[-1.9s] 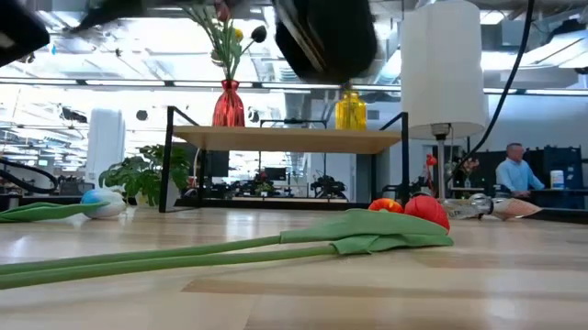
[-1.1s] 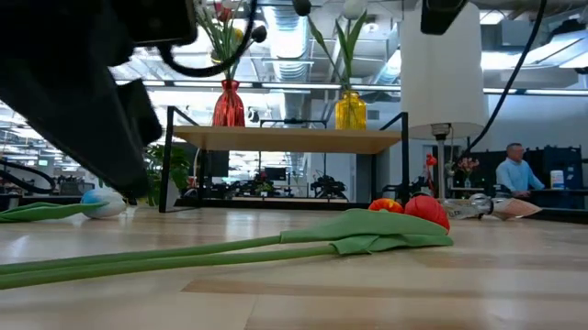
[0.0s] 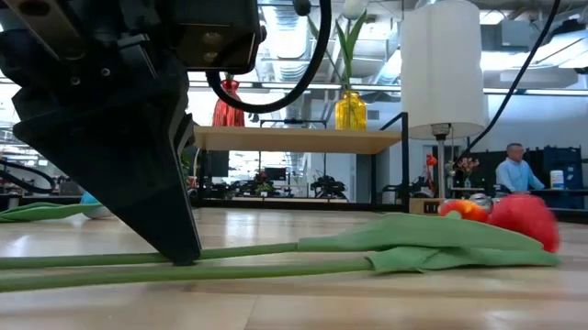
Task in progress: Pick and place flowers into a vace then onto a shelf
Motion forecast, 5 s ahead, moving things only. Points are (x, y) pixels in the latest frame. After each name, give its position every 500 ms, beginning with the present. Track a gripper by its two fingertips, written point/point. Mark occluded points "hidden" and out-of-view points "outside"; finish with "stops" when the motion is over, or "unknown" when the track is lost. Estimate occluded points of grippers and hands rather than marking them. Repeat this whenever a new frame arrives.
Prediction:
orange tulip: (294, 245) (262, 173) (238, 26) (139, 9) (124, 17) hidden hidden hidden hidden hidden hidden
robot's left gripper: (166, 280)/(165, 281) (199, 181)/(199, 181) (241, 21)/(241, 21) outside outside outside outside outside outside outside outside
robot's right gripper: outside/(453, 9) outside outside outside outside outside outside outside outside outside outside

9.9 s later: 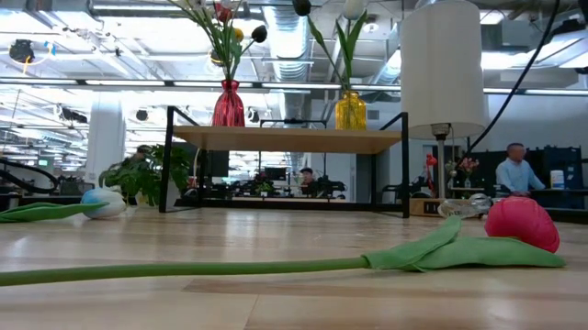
orange tulip: hidden hidden (357, 44) (355, 49) (354, 52) (354, 55) (352, 58) (349, 73) (346, 81) stops
robot's right gripper: outside (353, 10)/(353, 10) (357, 20)/(357, 20) (357, 23)/(357, 23) (356, 24)/(358, 25) (352, 27)/(360, 27) (345, 25)/(362, 27) outside outside outside outside

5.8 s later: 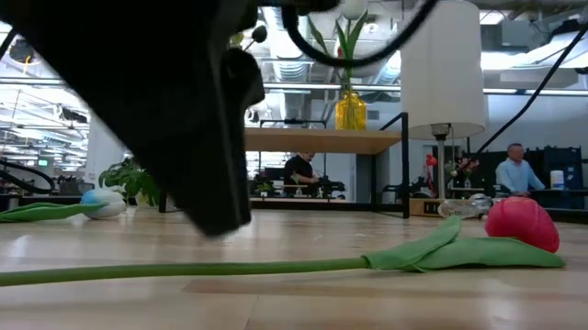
red tulip: (335, 261) (335, 261) (335, 261) (335, 261) (365, 177) hidden hidden hidden hidden hidden hidden
robot's left gripper: (237, 215)/(219, 220) (221, 253)/(211, 265) (222, 256)/(212, 266) (230, 270)/(220, 289) (232, 271)/(232, 272) (251, 10)/(251, 10) outside outside outside outside outside

